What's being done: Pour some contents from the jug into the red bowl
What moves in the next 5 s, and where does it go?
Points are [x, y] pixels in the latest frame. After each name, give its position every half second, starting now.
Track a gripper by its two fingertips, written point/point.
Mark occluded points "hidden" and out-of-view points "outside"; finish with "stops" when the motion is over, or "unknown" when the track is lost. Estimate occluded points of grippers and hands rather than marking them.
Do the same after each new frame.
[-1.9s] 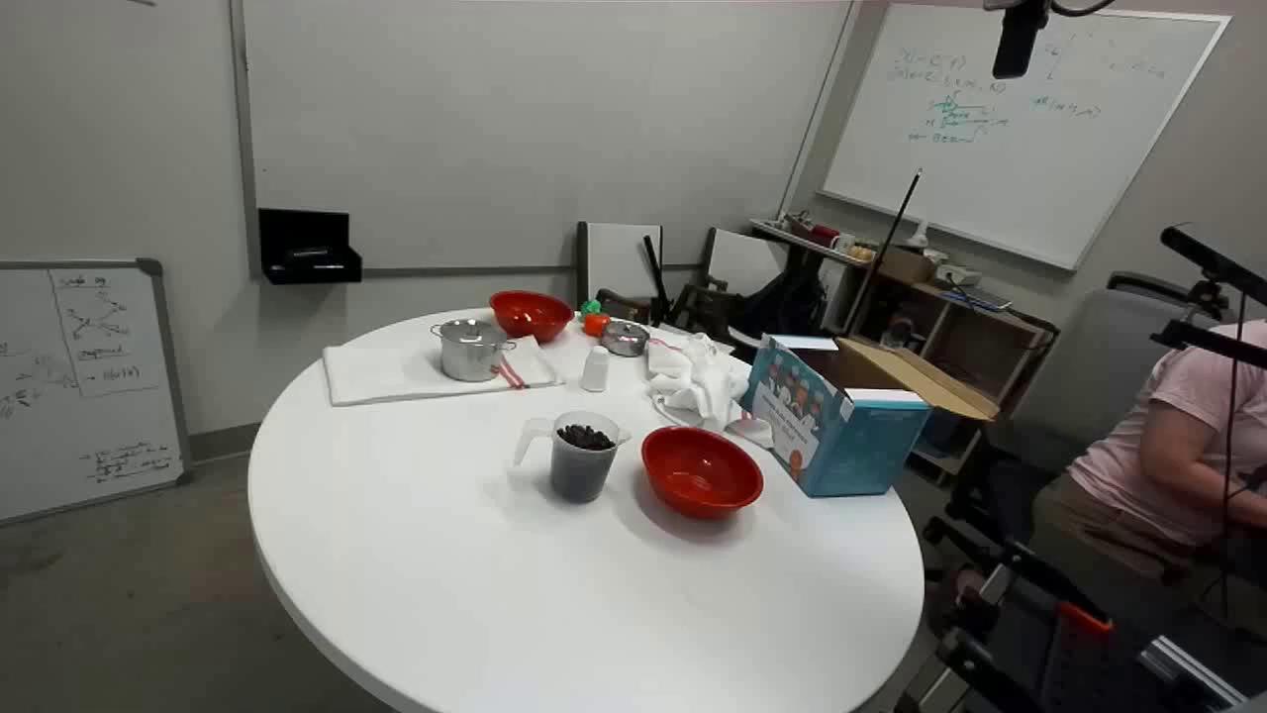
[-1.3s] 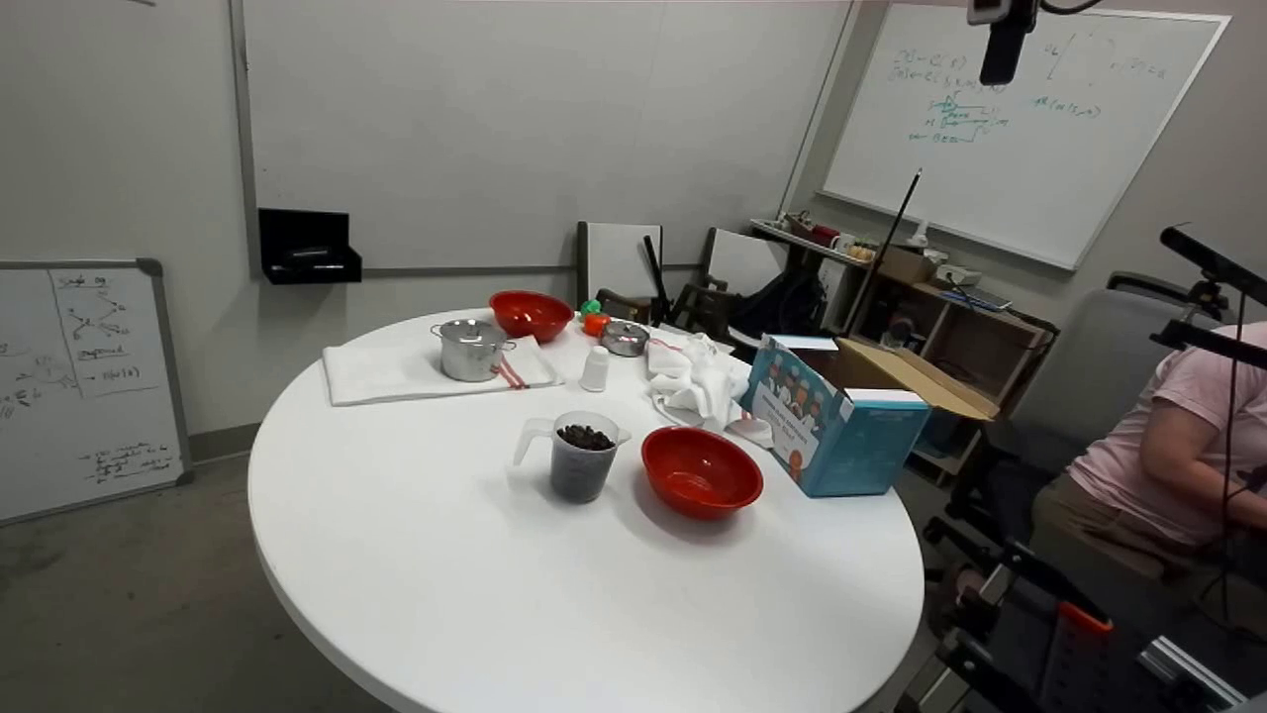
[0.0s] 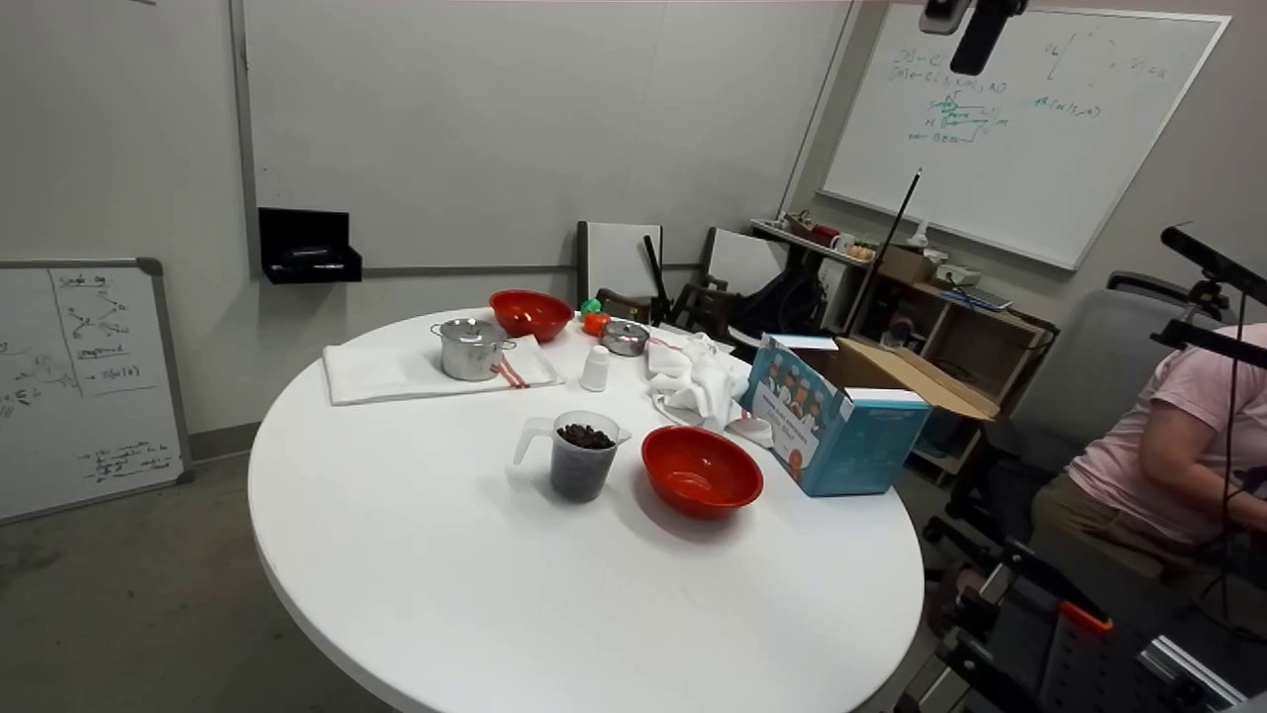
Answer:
gripper: [961, 71]/[932, 35] [801, 47]/[755, 14] [694, 103]/[643, 96] [651, 199]/[602, 209] [647, 222]/[601, 235] [642, 260]/[607, 279] [602, 317]/[579, 341] [578, 354]/[563, 376] [569, 368]/[552, 391] [569, 391]/[557, 424] [556, 390]/[547, 424]

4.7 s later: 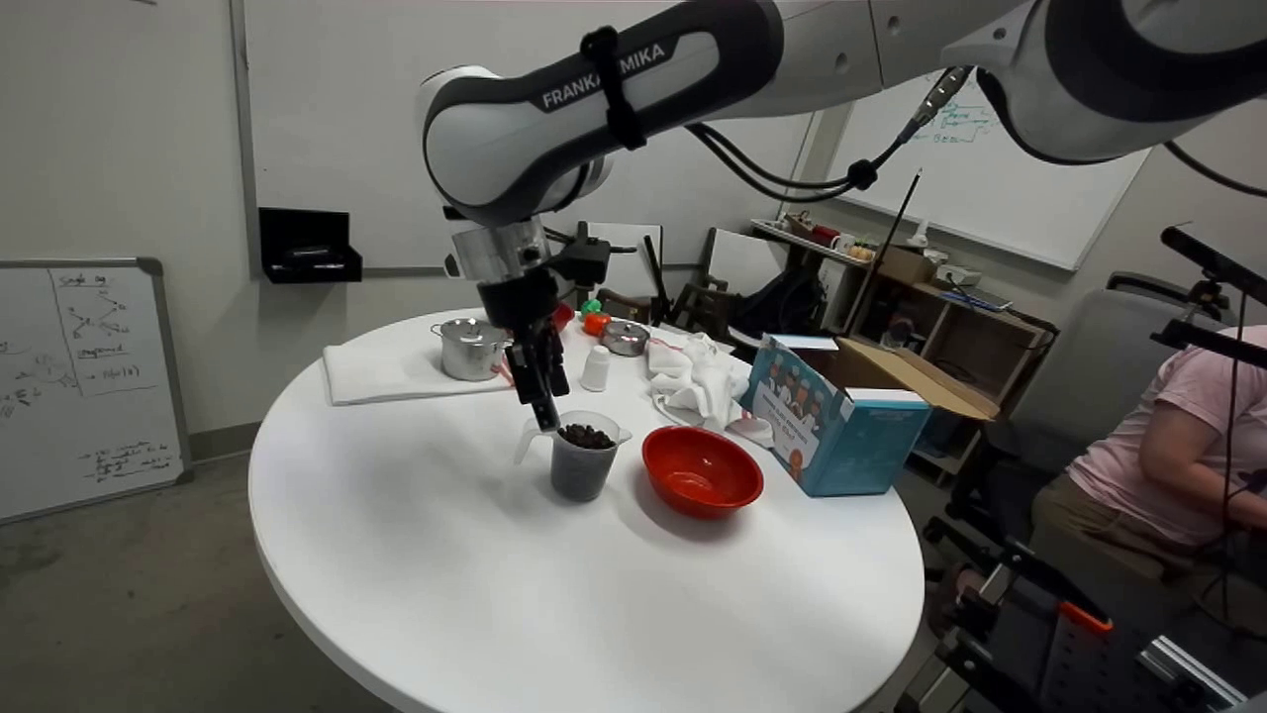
gripper: [563, 395]/[553, 429] [553, 390]/[548, 423] [549, 417]/[549, 448] [542, 429]/[543, 460] [558, 433]/[570, 459] [569, 412]/[588, 432] [590, 395]/[626, 410] [594, 399]/[634, 412] [562, 429]/[609, 445] [557, 437]/[601, 453] [574, 453]/[596, 461]

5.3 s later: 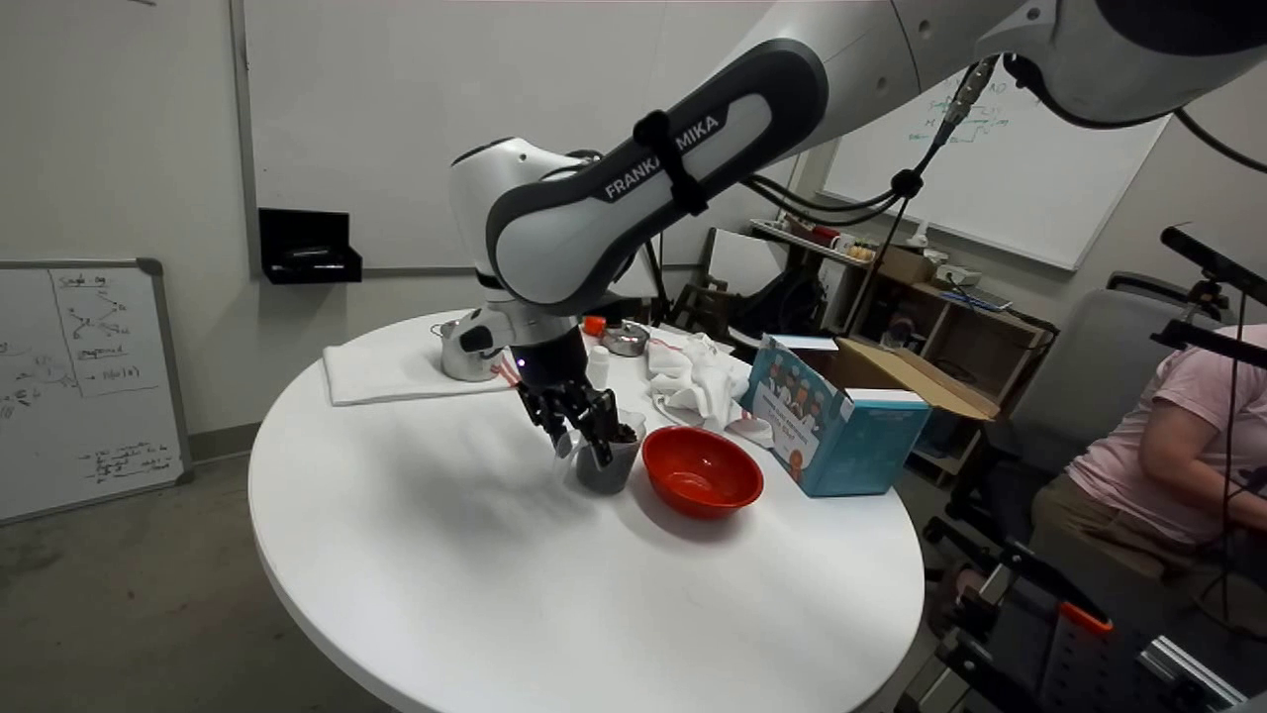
clear plastic measuring jug: [602, 452] [602, 452] [603, 452] [604, 452] [603, 451] [605, 449] [620, 447] [625, 436] [624, 423] [637, 425] [648, 427]
dark coffee beans: [606, 458] [606, 458] [608, 458] [609, 458] [609, 457] [611, 455] [624, 453] [628, 442] [625, 429] [637, 431] [648, 433]
gripper: [568, 453]/[603, 465] [553, 451]/[605, 470] [553, 457]/[593, 476] [564, 473]/[576, 480] [563, 476]/[573, 483] [552, 470]/[561, 477] [565, 469]/[572, 476] [580, 445]/[589, 452] [571, 422]/[580, 428] [594, 414]/[603, 420] [603, 413]/[612, 418]

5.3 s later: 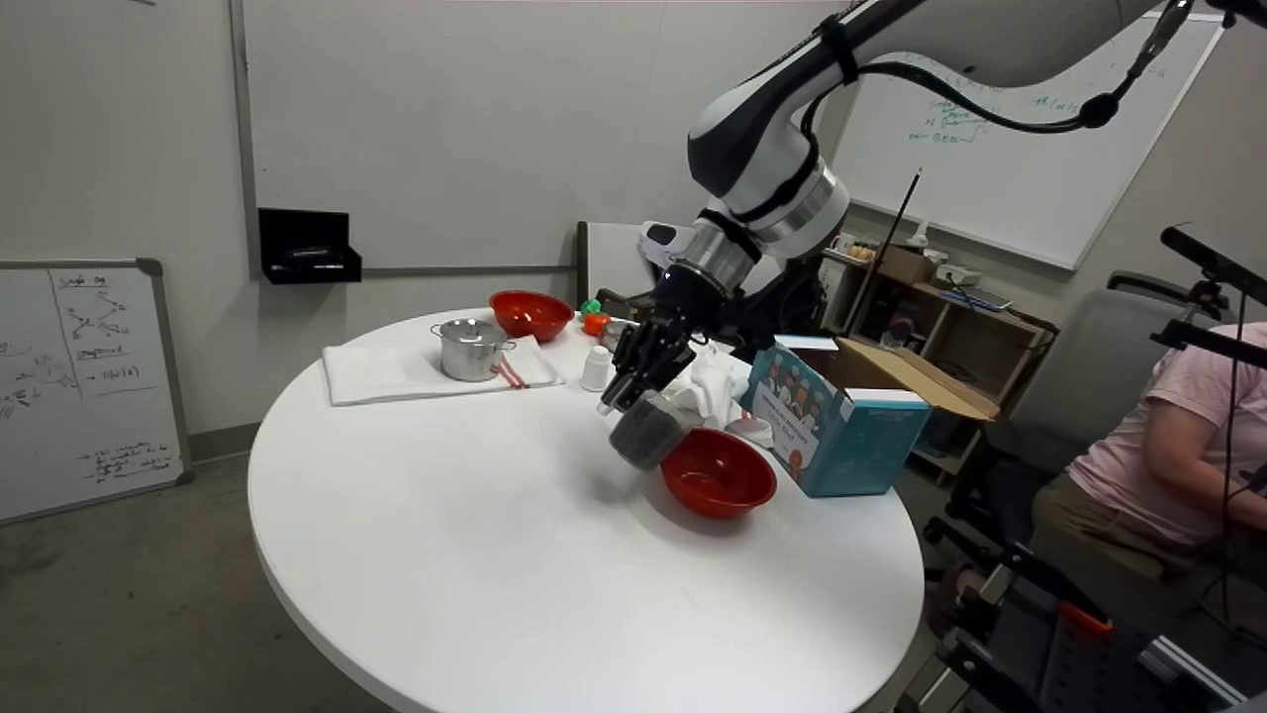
clear plastic measuring jug: [649, 426] [675, 411] [698, 411] [718, 412] [727, 415] [734, 418] [738, 423] [746, 421] [755, 417] [759, 410] [742, 388]
dark coffee beans: [649, 432] [673, 417] [695, 418] [714, 421] [723, 425] [731, 428] [734, 433] [743, 432] [753, 429] [757, 424] [740, 400]
gripper: [608, 409]/[616, 415] [633, 391]/[643, 397] [666, 390]/[677, 397] [693, 392]/[707, 399] [710, 391]/[727, 398] [725, 388]/[745, 394] [728, 393]/[748, 399] [739, 390]/[761, 394] [751, 385]/[774, 388] [757, 376]/[780, 380] [742, 353]/[765, 356]

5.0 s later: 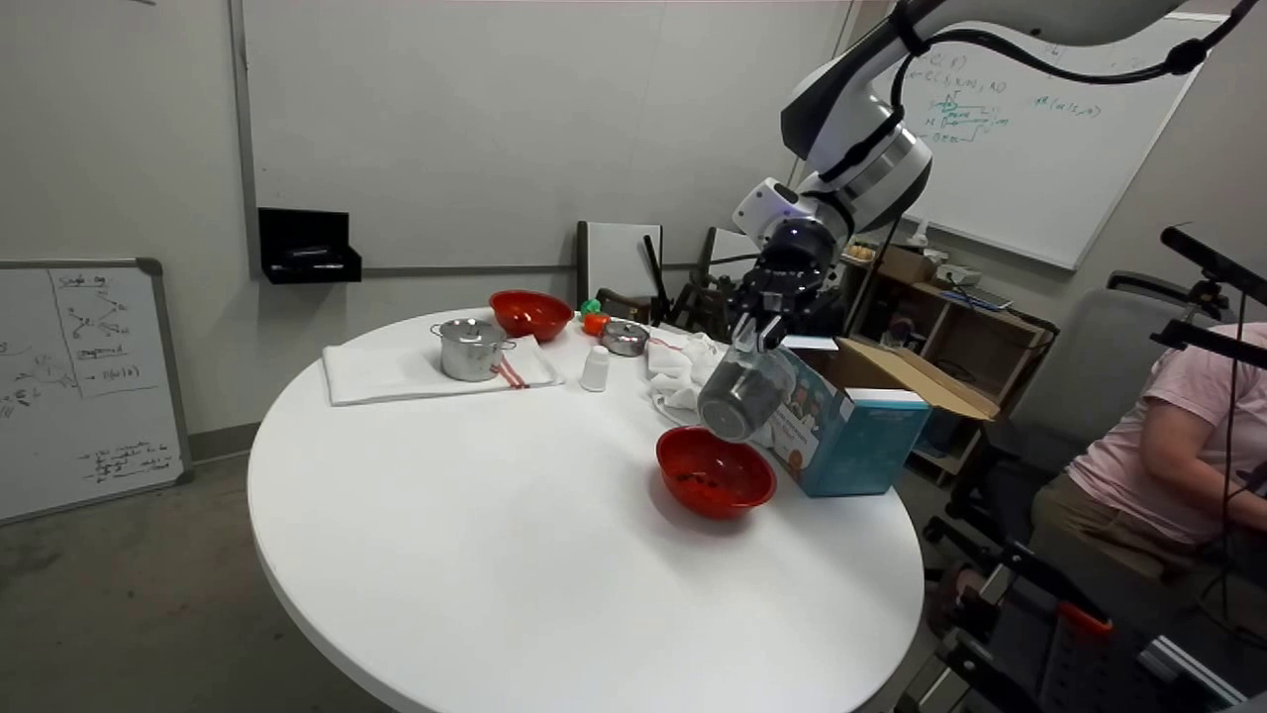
clear plastic measuring jug: [742, 388] [737, 371] [735, 368] [733, 366] [733, 365] [734, 364] [733, 362] [720, 363] [685, 365] [645, 367] [612, 390]
dark coffee beans: [740, 400] [735, 385] [723, 426] [710, 478] stops
gripper: [742, 353]/[765, 356] [736, 331]/[760, 333] [740, 329]/[764, 331] [735, 327]/[758, 329] [736, 322]/[759, 324] [739, 319]/[762, 321] [735, 320]/[758, 320] [711, 321]/[734, 318] [659, 330]/[678, 327] [609, 341]/[621, 339] [575, 372]/[582, 372]

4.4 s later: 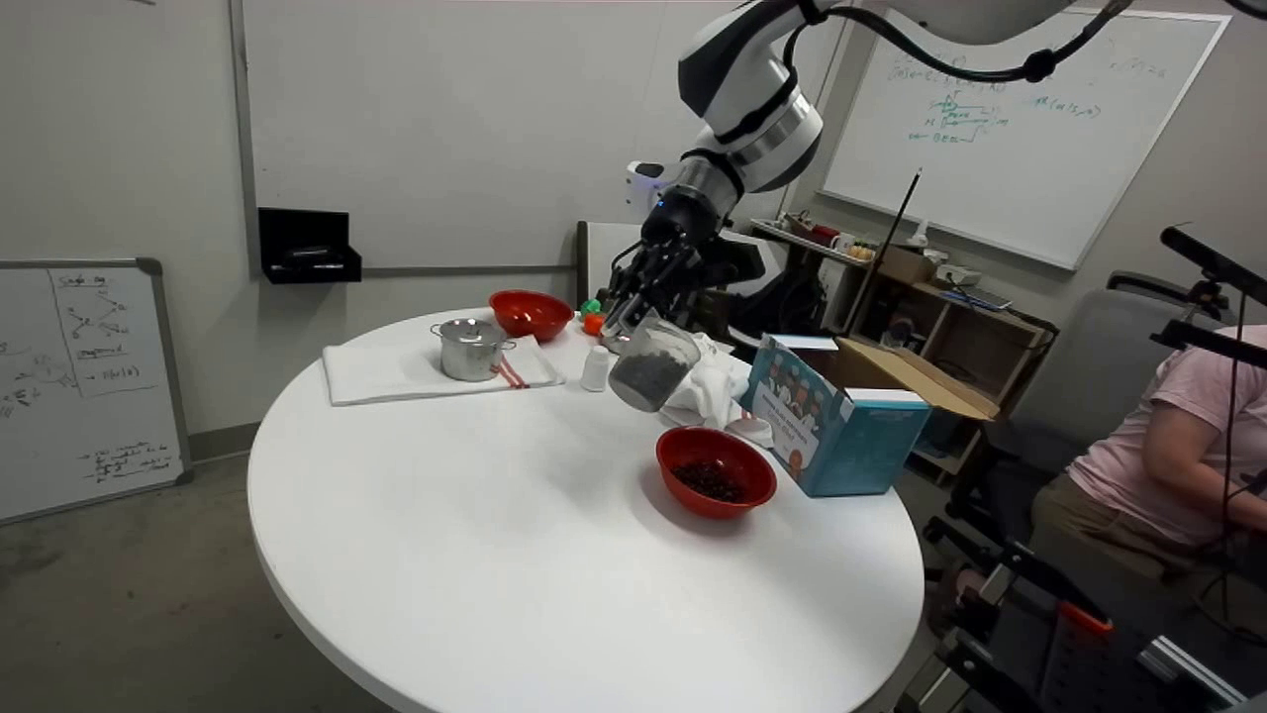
clear plastic measuring jug: [651, 362] [618, 386] [588, 408] [570, 424] [558, 431] [558, 438] stops
gripper: [614, 336]/[627, 335] [589, 365]/[597, 364] [520, 404]/[523, 407] [510, 432]/[508, 437] [491, 424]/[485, 431] [505, 434]/[498, 442] [511, 433]/[501, 444] [517, 423]/[493, 450] [514, 411]/[488, 435] [543, 379]/[524, 392] [559, 381]/[546, 390]

